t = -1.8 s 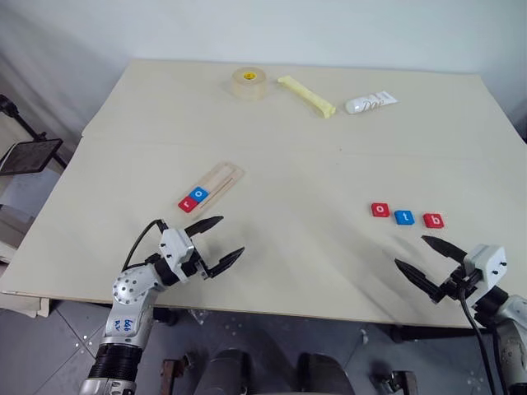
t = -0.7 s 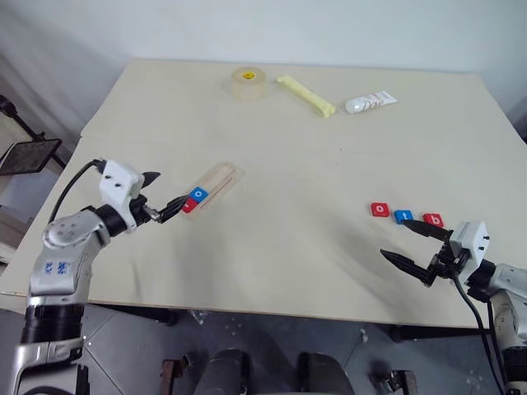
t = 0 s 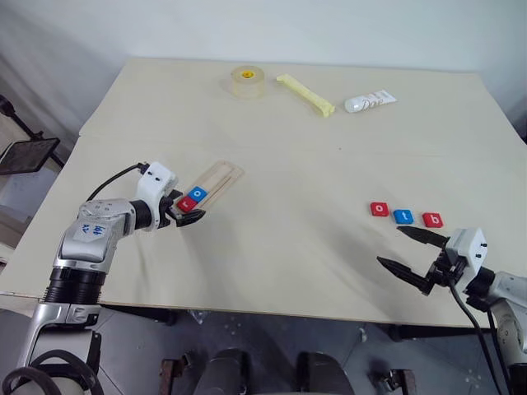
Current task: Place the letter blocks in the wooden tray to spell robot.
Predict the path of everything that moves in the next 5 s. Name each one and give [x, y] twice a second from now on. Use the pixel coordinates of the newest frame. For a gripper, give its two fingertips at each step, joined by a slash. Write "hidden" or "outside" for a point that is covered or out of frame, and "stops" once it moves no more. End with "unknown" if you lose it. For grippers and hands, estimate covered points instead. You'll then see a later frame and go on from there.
wooden tray: [211, 190] [211, 190] [243, 194] [286, 208] [323, 240] [333, 249] stops
red letter r block: [188, 204] [188, 204] [217, 206] [257, 215] [289, 239] [298, 245] stops
blue letter o block: [198, 194] [198, 194] [230, 198] [272, 210] [306, 237] [315, 245] stops
left gripper: [183, 193]/[206, 211] [182, 195]/[203, 213] [214, 195]/[230, 218] [255, 202]/[266, 231] [288, 226]/[296, 258] [296, 234]/[303, 266] [274, 219]/[283, 254] [247, 203]/[258, 243] [246, 213]/[252, 256] [252, 217]/[258, 261] [257, 219]/[264, 264]
right gripper: [397, 227]/[376, 257] [396, 222]/[376, 251] [397, 221]/[376, 250] [402, 224]/[379, 252] [414, 233]/[389, 260] [424, 238]/[396, 264] [440, 233]/[409, 251] [460, 228]/[424, 238] [467, 231]/[430, 241] [460, 220]/[425, 227] [450, 213]/[423, 216]

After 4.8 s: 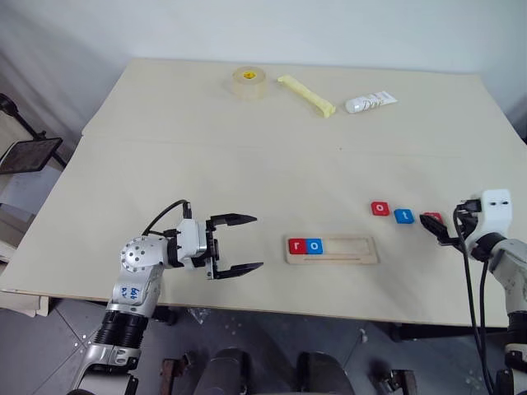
red letter b block: [433, 221] [435, 222] [425, 236] [413, 246] [413, 246] [412, 245] [396, 236] [375, 228] [348, 236] [333, 243] [335, 245]
right gripper: [454, 211]/[419, 215] [444, 219]/[425, 221] [434, 233]/[414, 233] [424, 242]/[402, 243] [431, 237]/[397, 253] [418, 224]/[404, 254] [398, 222]/[390, 245] [373, 219]/[369, 237] [346, 227]/[344, 245] [335, 228]/[333, 249] [353, 210]/[344, 242]

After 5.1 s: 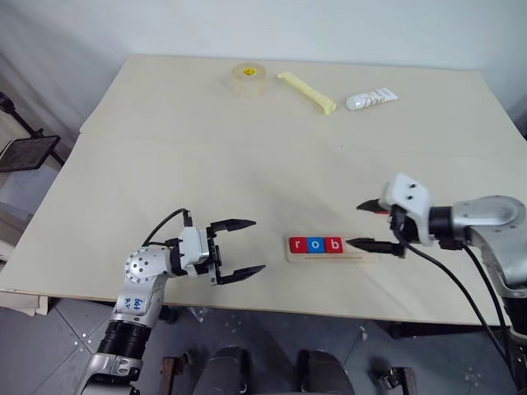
red letter o block: [380, 209] [380, 209] [380, 209] [380, 209] [380, 209] [378, 206] [375, 199] [396, 230] [400, 246] [405, 249] [405, 249]
right gripper: [356, 208]/[346, 241] [446, 217]/[417, 239] [441, 221]/[412, 241] [427, 209]/[397, 226] [404, 196]/[373, 208] [397, 198]/[369, 206] [385, 197]/[369, 203] [407, 230]/[390, 235] [413, 245]/[386, 250] [422, 246]/[385, 252] [414, 234]/[394, 261]

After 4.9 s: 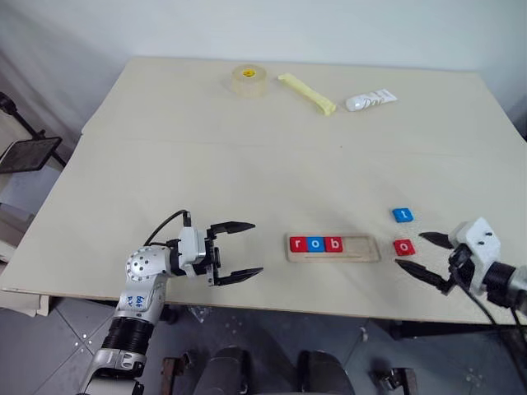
red letter o block: [405, 249] [405, 249] [408, 248] [388, 238] [367, 237] [355, 242] [352, 243] stops
left gripper: [255, 225]/[263, 268] [250, 230]/[258, 275] [245, 231]/[254, 276] [249, 228]/[259, 271] [252, 225]/[262, 267] [253, 225]/[264, 267] [254, 223]/[266, 265] stops
right gripper: [418, 235]/[394, 260] [399, 231]/[394, 264] [398, 239]/[396, 255] [378, 229]/[376, 245] [357, 229]/[356, 245] [345, 229]/[345, 250] [344, 220]/[343, 253] [345, 226]/[345, 229] [343, 230]/[343, 233] [344, 225]/[344, 228] [396, 224]/[396, 226]

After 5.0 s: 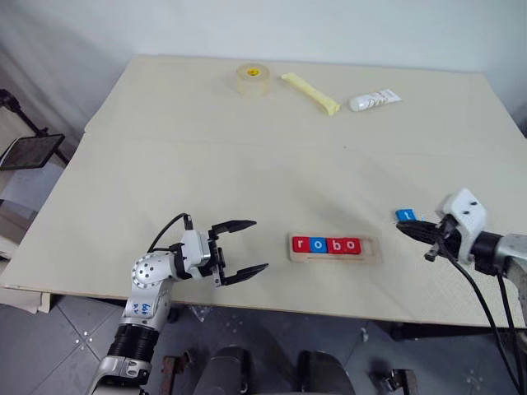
blue letter t block: [405, 216] [405, 216] [405, 216] [405, 216] [406, 221] [405, 246] [408, 249] [407, 248] [404, 247] [393, 245] [380, 244]
left gripper: [257, 222]/[268, 264] [259, 221]/[267, 263] [259, 221]/[268, 263] [255, 224]/[265, 266] [256, 222]/[265, 265] [259, 221]/[267, 264] [259, 223]/[267, 266] [256, 227]/[266, 269] [250, 230]/[262, 272] [252, 228]/[264, 270] [253, 226]/[266, 268]
right gripper: [396, 224]/[396, 226] [467, 239]/[431, 256] [434, 212]/[400, 224] [418, 210]/[388, 216] [416, 219]/[395, 221] [416, 245]/[394, 244] [422, 240]/[392, 257] [417, 237]/[404, 264] [407, 239]/[404, 257] [395, 238]/[393, 256] [382, 236]/[381, 254]

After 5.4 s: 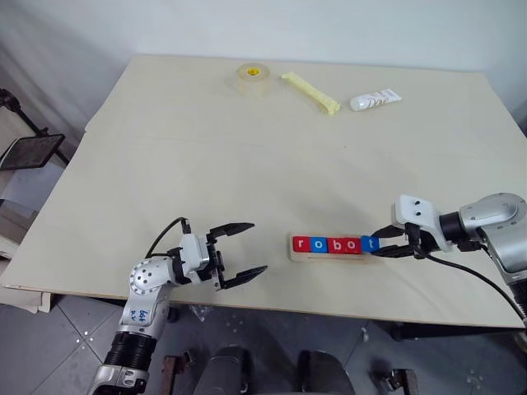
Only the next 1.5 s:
right gripper: [371, 235]/[371, 253] [367, 234]/[366, 248] [362, 233]/[361, 240] [357, 232]/[357, 235]

